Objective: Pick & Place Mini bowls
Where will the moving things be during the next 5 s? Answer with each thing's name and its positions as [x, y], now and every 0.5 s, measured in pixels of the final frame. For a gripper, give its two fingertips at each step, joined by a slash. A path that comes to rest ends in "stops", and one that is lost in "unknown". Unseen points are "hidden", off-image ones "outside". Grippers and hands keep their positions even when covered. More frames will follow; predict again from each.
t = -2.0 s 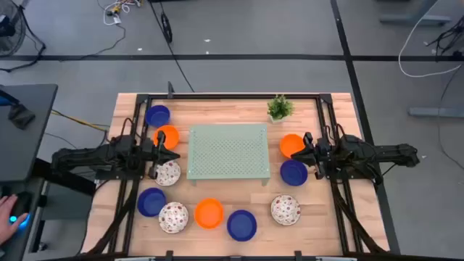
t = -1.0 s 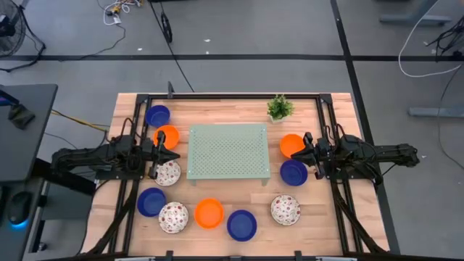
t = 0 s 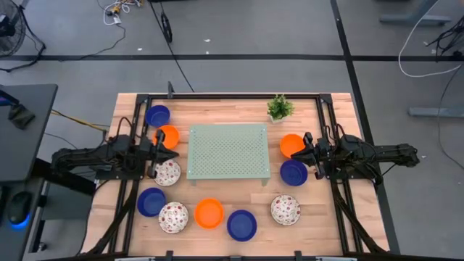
orange mini bowl: [209, 213] [209, 213] [209, 213] [209, 213] [209, 213] [209, 213] [209, 212] [215, 228] [210, 162] [207, 137] [204, 136]
robot's left gripper: [179, 155]/[179, 155] [164, 172]/[163, 173] [184, 192]/[184, 192] [197, 222]/[196, 225] [206, 228]/[201, 237] [206, 223]/[204, 229] [205, 227]/[205, 227] [207, 242]/[207, 242] [208, 177]/[208, 178] [207, 151]/[207, 151] [206, 149]/[206, 151]

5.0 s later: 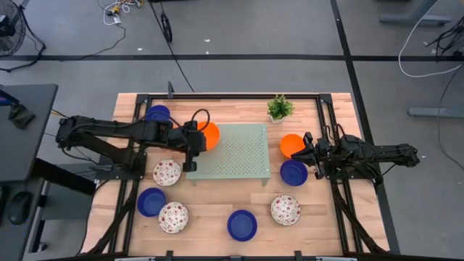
robot's left gripper: [206, 149]/[206, 151] [208, 147]/[208, 151] [197, 143]/[196, 155] [185, 151]/[185, 160] [184, 174]/[181, 183] [185, 167]/[182, 177] stops
robot's right gripper: [291, 157]/[291, 156] [291, 157]/[291, 156] [291, 157]/[291, 156] [291, 157]/[291, 156] [291, 157]/[291, 156] [292, 155]/[292, 153] [300, 152]/[299, 151] [285, 165]/[285, 165] [293, 183]/[293, 182] [295, 188]/[295, 182] [297, 190]/[297, 186]

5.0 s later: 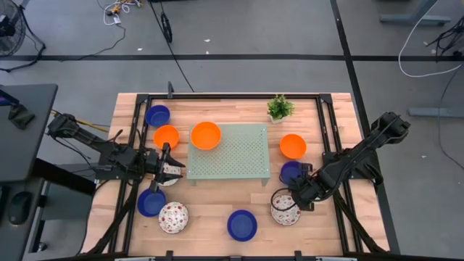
blue mini bowl: [294, 173] [297, 173] [298, 168] [282, 157] [266, 146] [249, 136] [249, 135] [250, 135] [249, 134] stops
robot's right gripper: [297, 190]/[297, 186] [297, 188]/[297, 187] [298, 182]/[298, 182] [265, 159]/[265, 158] [249, 149]/[249, 149] [252, 150]/[251, 149] [246, 148]/[246, 144] [259, 148]/[260, 140] [270, 137]/[271, 133] [266, 137]/[268, 133] [261, 180]/[262, 175]

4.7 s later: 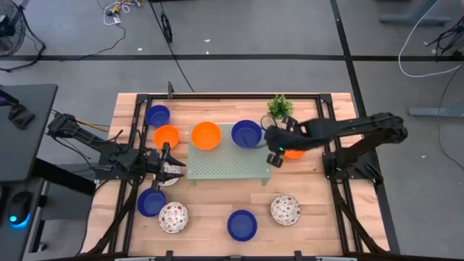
white floral mini bowl: [173, 217] [173, 217] [173, 217] [173, 217] [173, 217] [173, 217] [174, 217] [177, 217] [180, 216] [188, 208] [205, 186]
robot's left gripper: [186, 166]/[184, 176] [185, 169]/[183, 178] [188, 198]/[183, 207] [176, 245]/[168, 253] [175, 225]/[171, 234] [177, 223]/[174, 233] [176, 224]/[173, 233] [176, 226]/[173, 236] [175, 226]/[174, 229] [179, 244]/[179, 244] [209, 217]/[209, 217]
robot's right gripper: [269, 144]/[270, 140] [258, 214]/[258, 209] [261, 221]/[260, 216] stops

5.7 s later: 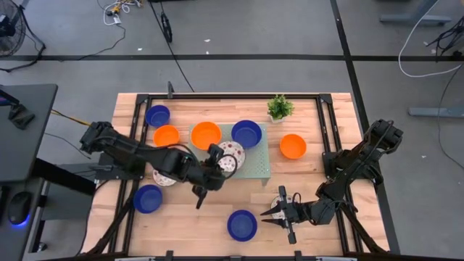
blue mini bowl: [148, 199] [148, 199] [148, 199] [148, 199] [148, 199] [148, 199] [149, 197] [151, 195] [158, 201] [170, 210] [177, 212]
robot's left gripper: [223, 170]/[223, 171] [219, 170]/[219, 171] [220, 172]/[218, 175] [211, 174]/[207, 186] [160, 200]/[159, 212] [153, 203]/[154, 214] [156, 204]/[157, 211] [158, 206]/[158, 208] [155, 216]/[155, 216] [167, 225]/[167, 225] [173, 224]/[173, 226]

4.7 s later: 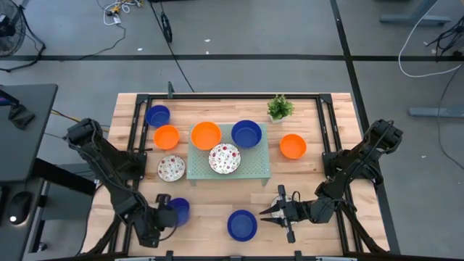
blue mini bowl: [175, 212] [179, 212] [181, 212] [183, 213] [194, 216] [205, 218] [209, 214] [213, 210] [217, 212] [222, 219] [227, 215]
robot's left gripper: [170, 225]/[170, 225] [175, 222]/[173, 226] [176, 222]/[172, 230] [176, 223]/[176, 224] [187, 238]/[187, 239] [198, 230]/[197, 230] [201, 228]/[201, 228] [206, 222]/[205, 222] [209, 221]/[208, 221] [202, 228]/[199, 234] [181, 209]/[180, 215]
robot's right gripper: [260, 220]/[259, 214] [260, 220]/[259, 214] [260, 220]/[259, 214] [260, 220]/[259, 214] [245, 224]/[244, 218] [224, 233]/[217, 223] [221, 230]/[217, 222] [224, 226]/[220, 221] [225, 222]/[224, 222] [230, 233]/[230, 233] [233, 192]/[233, 192]

